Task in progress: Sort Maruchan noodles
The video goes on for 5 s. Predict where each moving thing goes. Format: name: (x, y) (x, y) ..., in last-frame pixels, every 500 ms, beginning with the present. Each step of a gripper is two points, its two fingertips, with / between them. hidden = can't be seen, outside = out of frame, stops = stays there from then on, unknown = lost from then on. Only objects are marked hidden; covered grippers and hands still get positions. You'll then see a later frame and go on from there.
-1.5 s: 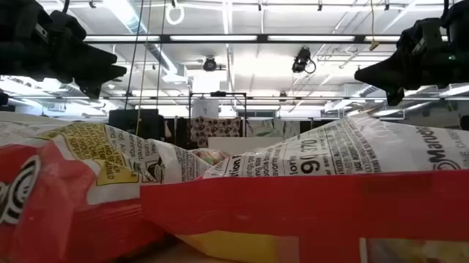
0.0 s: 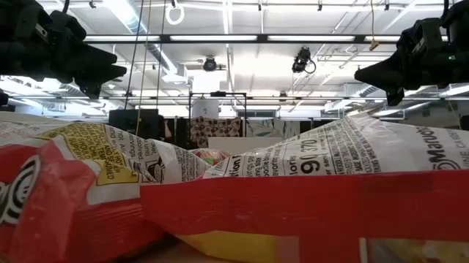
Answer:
robot's left gripper: (126, 72)/(118, 61) (126, 72)/(118, 61) (126, 72)/(118, 61) (126, 72)/(118, 61) (126, 72)/(118, 61) (126, 71)/(118, 61) (125, 24)/(119, 10) (123, 19)/(118, 6) (110, 5)/outside (112, 18)/(96, 1) (120, 29)/(106, 13)
robot's right gripper: (354, 76)/(354, 78) (354, 76)/(354, 78) (354, 76)/(354, 78) (354, 76)/(354, 78) (354, 76)/(354, 78) (358, 38)/(357, 41) (348, 82)/(349, 85) (350, 116)/(367, 123) (344, 139)/(375, 150) (345, 151)/(373, 169) (343, 150)/(357, 161)

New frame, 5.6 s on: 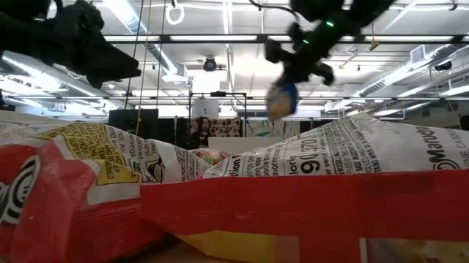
blue noodle packet: (282, 101) (241, 119) (231, 138) (227, 141) (223, 140) (220, 140) (218, 140) (218, 140) (217, 140) (218, 139) (225, 136)
robot's left gripper: (142, 74)/(140, 67) (146, 104)/(147, 99) (148, 102)/(148, 97) (149, 107)/(153, 103) (166, 112)/(171, 109) (194, 133)/(200, 134) (189, 142)/(196, 142) (205, 150)/(209, 151) (208, 152)/(213, 154) (207, 151)/(212, 154) (201, 146)/(205, 153)
robot's right gripper: (273, 83)/(274, 83) (236, 108)/(237, 108) (221, 129)/(222, 129) (216, 132)/(217, 132) (220, 131)/(221, 131) (210, 127)/(212, 128) (215, 129)/(217, 130) (212, 130)/(214, 131) (209, 128)/(217, 132) (218, 132)/(219, 132) (214, 123)/(215, 123)

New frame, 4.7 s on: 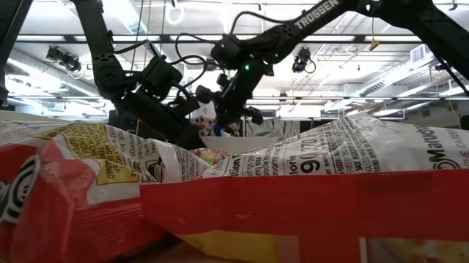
blue noodle packet: (219, 139) (229, 134) (228, 136) (227, 137) (226, 137) (226, 137) (226, 137) (226, 137) (226, 137) hidden (226, 137)
blue noodle packet: hidden hidden hidden hidden hidden hidden hidden hidden (251, 153) (246, 121) hidden
robot's left gripper: (203, 150)/(209, 153) (202, 145)/(204, 155) (209, 137)/(214, 144) (204, 140)/(210, 148) (187, 121)/(194, 125) (165, 120)/(167, 122) (141, 90)/(129, 88) (136, 84)/(123, 79) (140, 81)/(126, 77) (113, 103)/(92, 97) (105, 108)/(83, 103)
robot's right gripper: (212, 128)/(212, 128) (221, 127)/(222, 128) (221, 130)/(222, 131) (216, 126)/(222, 129) (215, 85)/(225, 87) (275, 104)/(275, 96) (298, 153)/(289, 140) (282, 166)/(276, 153) (270, 150)/(270, 150) (275, 107)/(275, 107) (372, 132)/(361, 129)

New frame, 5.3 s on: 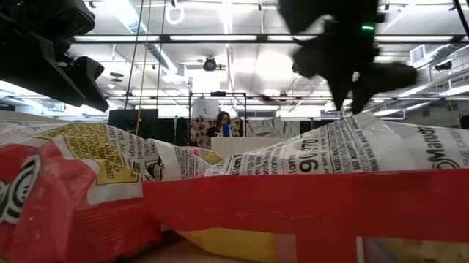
blue noodle packet: hidden hidden hidden hidden hidden hidden hidden hidden (260, 97) (253, 116) (247, 128)
robot's left gripper: (106, 108)/(83, 104) (106, 104)/(84, 98) (103, 102)/(80, 96) (107, 100)/(86, 95) (111, 89)/(87, 83) (120, 53)/(90, 43) (122, 49)/(91, 39) (138, 56)/(123, 53) (166, 69)/(167, 68) (185, 99)/(190, 98) (195, 117)/(201, 118)
robot's right gripper: (345, 121)/(334, 111) (303, 154)/(316, 148) (414, 140)/(411, 129) (330, 164)/(339, 154) (364, 171)/(367, 161) (359, 161)/(354, 143) (357, 180)/(355, 163) (334, 158)/(334, 157) (260, 78)/(260, 78) (249, 99)/(249, 99) (243, 113)/(243, 114)

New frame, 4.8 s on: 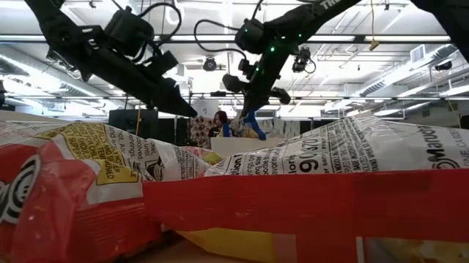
blue noodle packet: (248, 128) (243, 130) (233, 134) stops
pink noodle packet: (199, 159) (199, 159) (199, 159) (199, 159) (199, 159) (199, 159) (199, 159) (199, 159) (204, 159) (219, 158) (233, 158)
robot's left gripper: (191, 115)/(198, 116) (199, 120)/(206, 120) (198, 135)/(206, 137) (198, 141)/(206, 143) (199, 139)/(208, 140) (203, 128)/(210, 127) (165, 135)/(175, 137) (162, 150)/(176, 151) (154, 168)/(165, 171) (163, 176)/(165, 174) (178, 118)/(167, 109)
robot's right gripper: (244, 114)/(244, 114) (238, 118)/(238, 119) (229, 115)/(229, 115) (229, 124)/(230, 124) (223, 121)/(233, 126) (232, 94)/(243, 98) (220, 64)/(233, 67) (208, 37)/(222, 44) (205, 17)/(219, 28) (207, 18)/(218, 28) (211, 47)/(216, 49)

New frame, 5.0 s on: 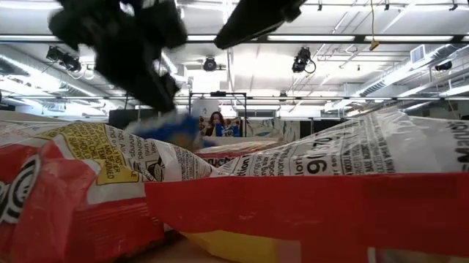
blue noodle packet: (164, 137) (177, 136) (190, 136) (163, 125) (156, 108) (212, 108) (250, 90) (256, 90) (255, 107) (261, 120) (268, 128)
pink noodle packet: (233, 158) (236, 157) (239, 156) (228, 158) (219, 159) stops
robot's left gripper: (178, 118)/(167, 109) (135, 66)/(120, 57) (96, 86)/(77, 78) (112, 171)/(95, 177) (161, 145)/(148, 150) (178, 102)/(169, 104) (171, 123)/(170, 130) (175, 132)/(180, 137) (188, 126)/(193, 130) (191, 124)/(195, 127) (195, 124)/(199, 127)
robot's right gripper: (211, 47)/(216, 49) (199, 104)/(198, 93) (260, 132)/(225, 104) (223, 159)/(194, 130) (155, 82)/(155, 81) (204, 72)/(204, 72) (256, 60)/(256, 60) (267, 72)/(267, 72) (257, 96)/(257, 96) (260, 102)/(260, 102) (272, 120)/(272, 120)

